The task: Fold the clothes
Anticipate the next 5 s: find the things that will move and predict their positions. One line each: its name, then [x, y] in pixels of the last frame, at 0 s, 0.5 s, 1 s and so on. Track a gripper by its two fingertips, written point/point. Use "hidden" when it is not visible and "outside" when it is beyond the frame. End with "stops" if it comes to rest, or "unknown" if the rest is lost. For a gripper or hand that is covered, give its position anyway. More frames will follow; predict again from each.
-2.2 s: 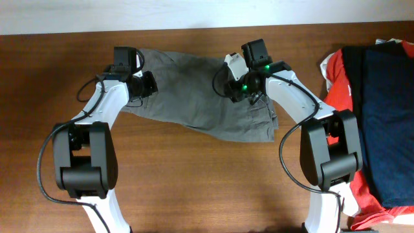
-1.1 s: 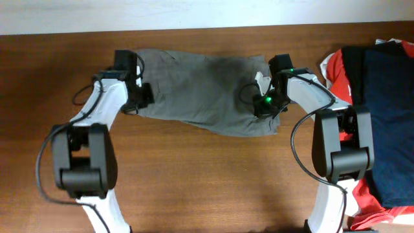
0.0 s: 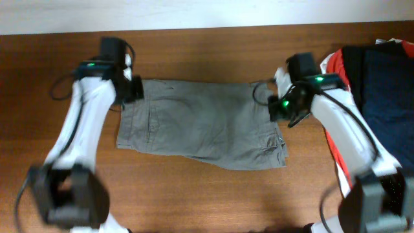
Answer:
grey shorts: [203, 123] [203, 122] [203, 122] [203, 122] [203, 122] [202, 122] [200, 122] [196, 121] [192, 121] stops
robot's left gripper: [133, 99]/[133, 99] [147, 92]/[147, 92] [91, 89]/[108, 84] [114, 114]/[133, 111] [120, 117]/[140, 115] [129, 115]/[132, 115] [126, 116]/[130, 116] [131, 89]/[131, 89] [133, 88]/[133, 88] [135, 87]/[135, 87] [135, 85]/[136, 85]
robot's right gripper: [273, 114]/[273, 114] [261, 94]/[262, 93] [264, 89]/[276, 87] [207, 126]/[219, 123] [209, 126]/[221, 123] [210, 125]/[222, 122] [210, 125]/[222, 122] [191, 125]/[191, 125] [184, 124]/[184, 124] [179, 112]/[180, 111] [175, 112]/[175, 112]

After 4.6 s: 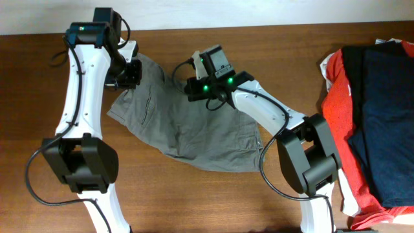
grey shorts: [189, 121] [189, 121] [191, 121] [202, 122] [208, 124] [210, 126] [211, 126] [211, 126] [211, 126] [211, 126] [194, 113]
robot's left gripper: [134, 86]/[134, 86] [135, 85]/[136, 85] [141, 85]/[141, 85] [160, 82]/[160, 82] [194, 84]/[195, 84] [215, 94]/[216, 94] [199, 79]/[199, 79] [201, 108]/[201, 108] [205, 98]/[205, 98] [253, 147]/[253, 147] [213, 147]/[213, 147]
robot's right gripper: [185, 90]/[185, 90] [178, 98]/[178, 97] [173, 94]/[174, 94] [262, 116]/[262, 116] [250, 137]/[250, 137] [250, 138]/[250, 138] [275, 110]/[275, 110] [233, 157]/[233, 157] [261, 102]/[284, 108] stops

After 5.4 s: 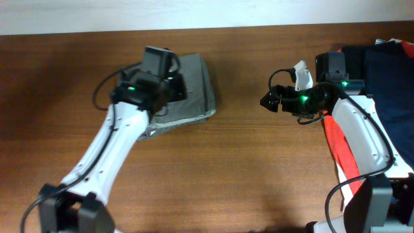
grey shorts: [168, 95] [162, 94] [161, 94] [161, 94] [160, 95] [157, 100] [155, 104] stops
robot's left gripper: [177, 85]/[177, 85] [190, 123]/[190, 123] [158, 102]/[164, 101] [131, 112]/[157, 107] [142, 106]/[143, 106] [123, 121]/[153, 116] [116, 132]/[146, 126] [124, 132]/[144, 129] [106, 116]/[137, 109] [117, 135]/[143, 129] [106, 105]/[137, 97]

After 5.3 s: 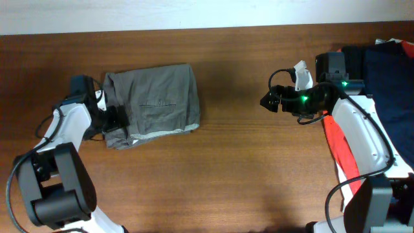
grey shorts: [152, 104] [159, 102] [160, 101] [148, 87] [105, 64] [92, 71] stops
robot's left gripper: [99, 132]/[127, 122] [125, 124]/[143, 113] [132, 126]/[154, 119] [124, 97]/[124, 97] [83, 84]/[84, 84] [92, 61]/[92, 61] [114, 71]/[114, 71] [86, 62]/[119, 54] stops
robot's right gripper: [262, 102]/[286, 108] [262, 102]/[286, 108] [262, 102]/[286, 108] [262, 102]/[285, 108] [262, 102]/[285, 108] [262, 102]/[286, 108] [262, 102]/[286, 108] [262, 102]/[286, 108] [262, 102]/[286, 108] [312, 138]/[355, 122] [307, 134]/[347, 127]

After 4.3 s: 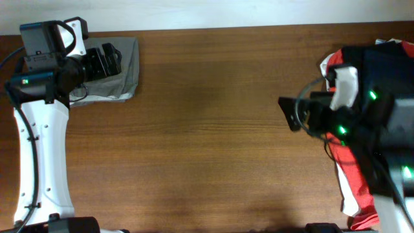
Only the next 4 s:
robot's left gripper: [86, 62]/[119, 54] [86, 63]/[120, 55] [86, 63]/[120, 55] [86, 63]/[120, 55] [86, 63]/[120, 55] [74, 83]/[118, 80] [121, 149]/[157, 159] [121, 146]/[155, 151] [110, 146]/[146, 149]
robot's right gripper: [281, 99]/[311, 94] [315, 139]/[359, 128] [298, 135]/[334, 131] [294, 141]/[328, 139] stops

